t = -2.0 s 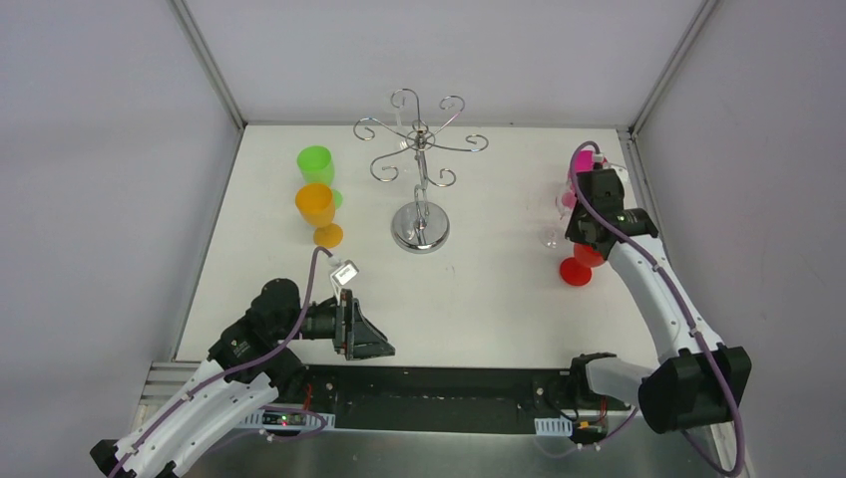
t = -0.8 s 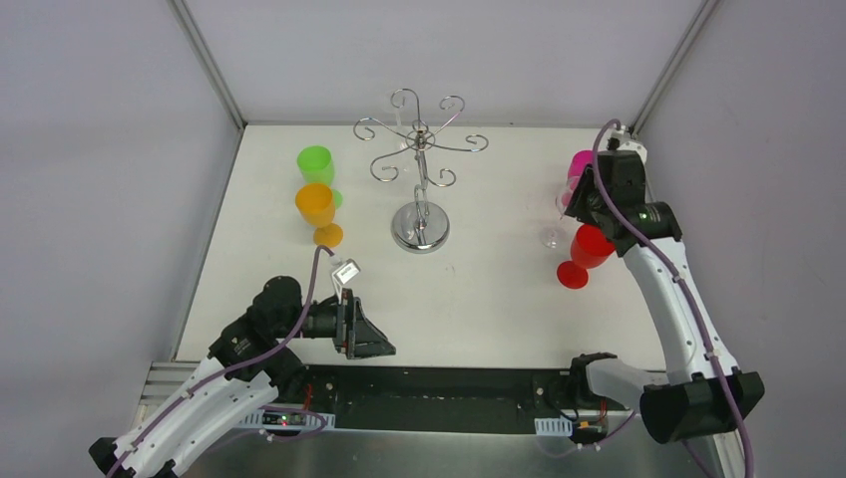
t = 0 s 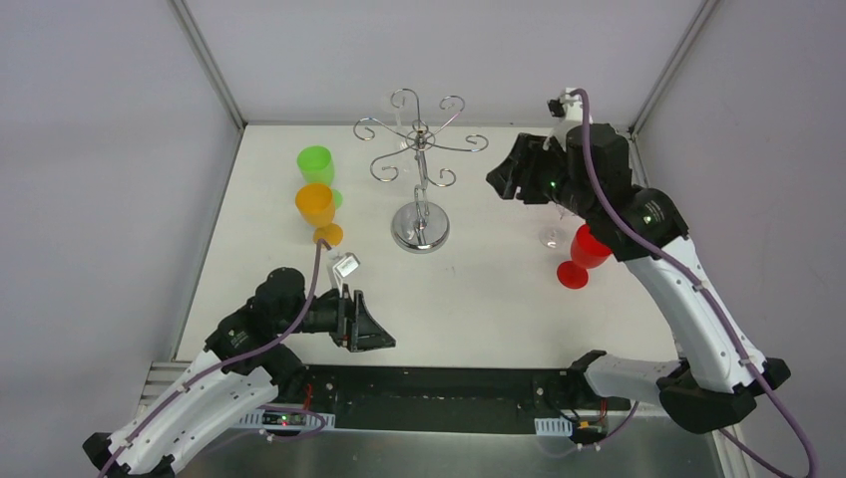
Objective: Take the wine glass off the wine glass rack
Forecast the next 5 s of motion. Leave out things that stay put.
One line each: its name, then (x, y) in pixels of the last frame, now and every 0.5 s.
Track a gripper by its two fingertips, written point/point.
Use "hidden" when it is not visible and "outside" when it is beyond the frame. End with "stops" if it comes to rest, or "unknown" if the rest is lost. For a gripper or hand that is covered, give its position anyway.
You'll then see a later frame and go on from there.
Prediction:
chrome wine glass rack: (420, 176) (420, 176) (420, 176) (420, 176) (420, 176) (420, 176) (420, 177) (419, 188) (425, 206) (430, 214) (436, 222)
clear ribbed wine glass: (403, 137) (403, 137) (403, 137) (403, 137) (403, 137) (403, 137) (402, 139) (398, 150) (395, 175) (394, 191) (393, 206)
robot's left gripper: (383, 332)/(395, 340) (375, 320)/(389, 333) stops
robot's right gripper: (491, 175)/(514, 175) (443, 147)/(467, 143) (420, 135)/(441, 125) (407, 131)/(424, 120) (409, 125)/(417, 119) (411, 127)/(413, 125) (412, 130)/(414, 128) (418, 146)/(420, 143) (417, 156)/(418, 153) (419, 165)/(418, 162) (430, 182)/(428, 179)

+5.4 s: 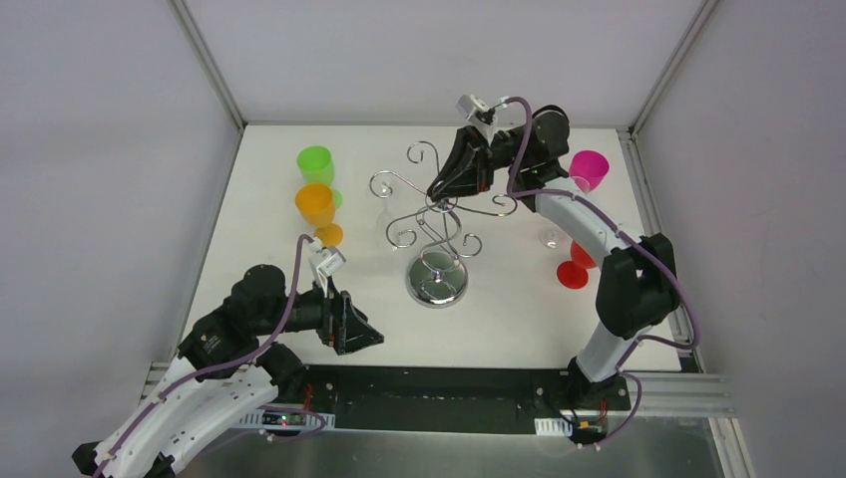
robot's left gripper: (369, 318)/(384, 336) (369, 318)/(384, 336) (369, 318)/(384, 336) (369, 318)/(384, 336) (368, 318)/(384, 335) (356, 296)/(379, 310) (336, 256)/(361, 258) (354, 230)/(381, 226) (356, 194)/(374, 183) (371, 194)/(382, 183) (375, 192)/(382, 186)
robot's right gripper: (431, 194)/(429, 191) (435, 198)/(432, 193) (440, 201)/(432, 188) (449, 167)/(444, 151) (468, 133)/(478, 115) (506, 142)/(530, 137) (520, 191)/(544, 193) (534, 234)/(557, 234) (531, 261)/(553, 260) (530, 266)/(551, 265) (528, 269)/(549, 268)

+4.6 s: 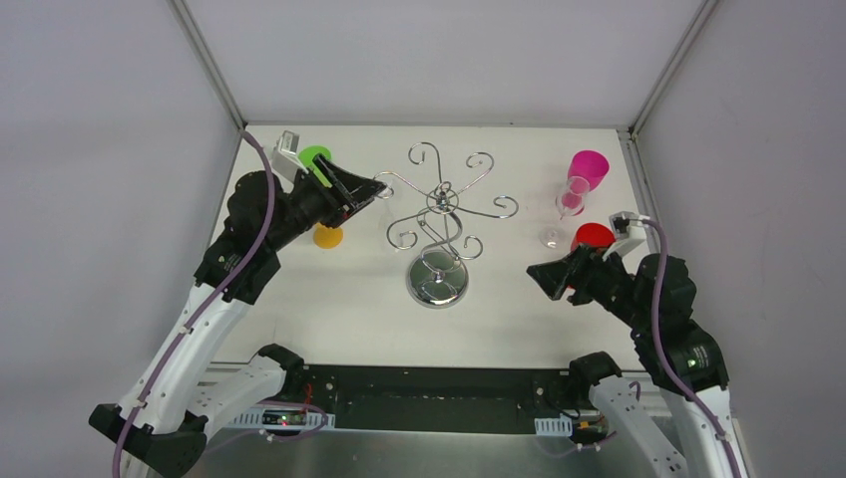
clear ribbed wine glass: (394, 221) (378, 222) (379, 222) (375, 213) (374, 206) (368, 200) (378, 194) (381, 203) (380, 216) (378, 229) (375, 249)
robot's left gripper: (372, 193)/(382, 183) (376, 192)/(381, 187) (379, 190)/(380, 188) (379, 186)/(379, 186) (373, 187)/(373, 187) (363, 180)/(363, 180) (374, 169)/(374, 169) (383, 170)/(383, 170) (385, 181)/(385, 181) (376, 208)/(376, 208) (360, 239)/(360, 239)
robot's right gripper: (530, 267)/(551, 266) (529, 269)/(549, 268) (529, 270)/(550, 269) (531, 270)/(552, 269) (529, 272)/(551, 272) (529, 276)/(550, 275) (527, 277)/(549, 277) (526, 277)/(547, 277) (526, 273)/(548, 273) (525, 268)/(548, 272) (514, 273)/(534, 278)

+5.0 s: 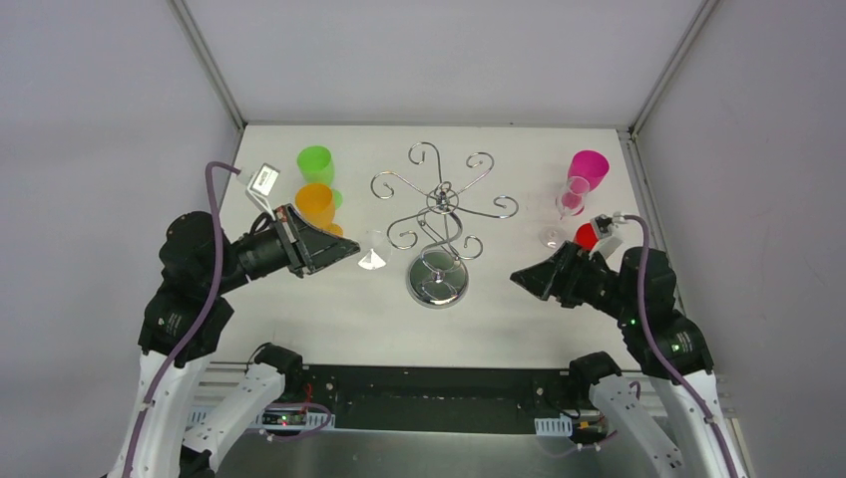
clear ribbed wine glass: (374, 251) (372, 284) (376, 308) (391, 317) (408, 326) (424, 335) (430, 331) (431, 324) (431, 320) (430, 321) (437, 328)
robot's left gripper: (359, 242)/(359, 242) (362, 284)/(362, 284) (365, 300)/(365, 300) (381, 322)/(381, 322) (404, 335)/(404, 335) (428, 350)/(428, 350) (440, 353)/(440, 353) (443, 361)/(443, 361) (447, 364)/(447, 364) (443, 361)/(444, 365) (421, 344)/(431, 363)
robot's right gripper: (513, 274)/(532, 278) (512, 287)/(523, 292) (502, 290)/(510, 301) (473, 308)/(485, 318) (460, 318)/(472, 328) (448, 327)/(460, 338) (439, 333)/(449, 344) (430, 340)/(436, 347) (431, 345)/(432, 346) (431, 347)/(431, 347) (445, 359)/(445, 359)

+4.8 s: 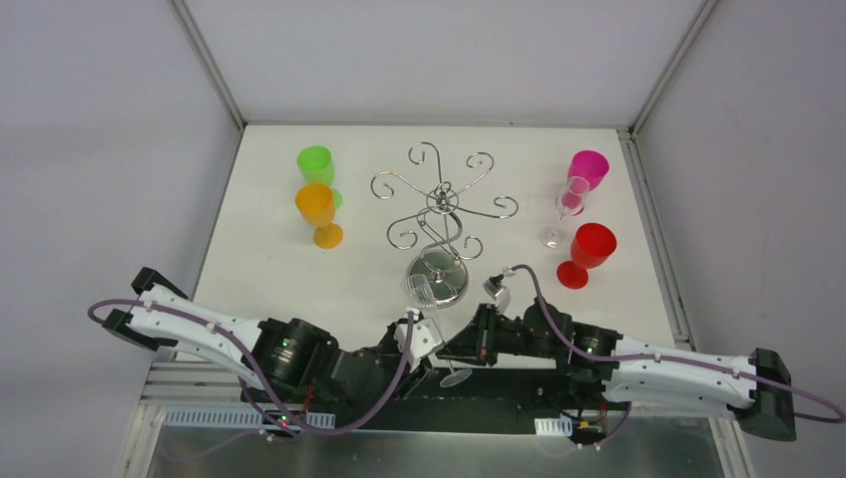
clear ribbed wine glass: (432, 325) (447, 335) (442, 360) (439, 366) (438, 372) (441, 379) (442, 388) (439, 387) (416, 346) (382, 300) (375, 288)
robot's left gripper: (430, 351)/(437, 368) (397, 322)/(413, 345) (379, 317)/(393, 337) (379, 327)/(387, 343) (387, 348)/(390, 358) (390, 359)/(390, 367) (392, 379)/(392, 379) (392, 381)/(392, 381) (385, 357)/(385, 358) (361, 307)/(361, 307) (359, 298)/(359, 298)
robot's right gripper: (437, 353)/(437, 353) (460, 366)/(460, 366) (463, 385)/(463, 385) (465, 393)/(465, 393) (460, 398)/(460, 398) (466, 404)/(466, 404) (468, 411)/(467, 410) (468, 412)/(466, 401) (481, 399)/(480, 384) stops

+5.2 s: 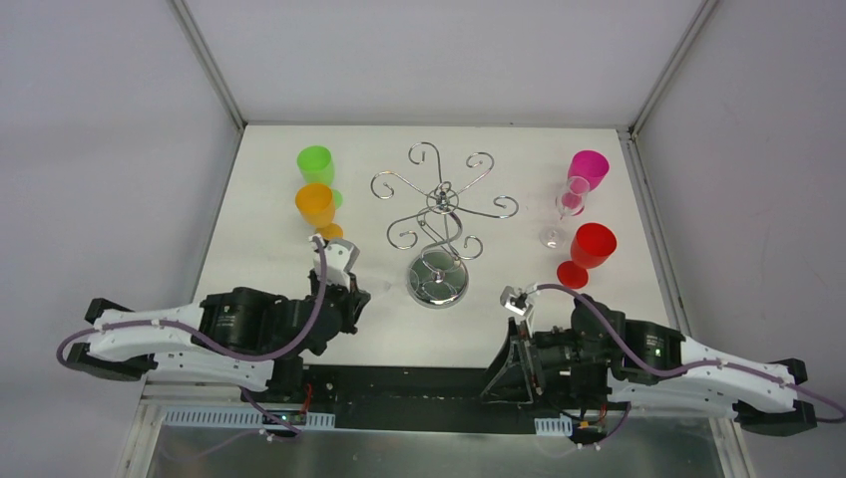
clear ribbed wine glass: (371, 283) (362, 279) (342, 264) (325, 249) (314, 246) (303, 242) stops
robot's left gripper: (369, 293)/(369, 293) (360, 279)/(360, 279) (344, 255)/(344, 255) (324, 229)/(324, 229) (313, 232)/(313, 232) (302, 221)/(302, 221) (305, 214)/(305, 214) (308, 217)/(309, 217) stops
robot's right gripper: (480, 397)/(481, 382) (482, 398)/(482, 382) (482, 399)/(482, 384) (490, 401)/(488, 385) (496, 403)/(493, 387) stops

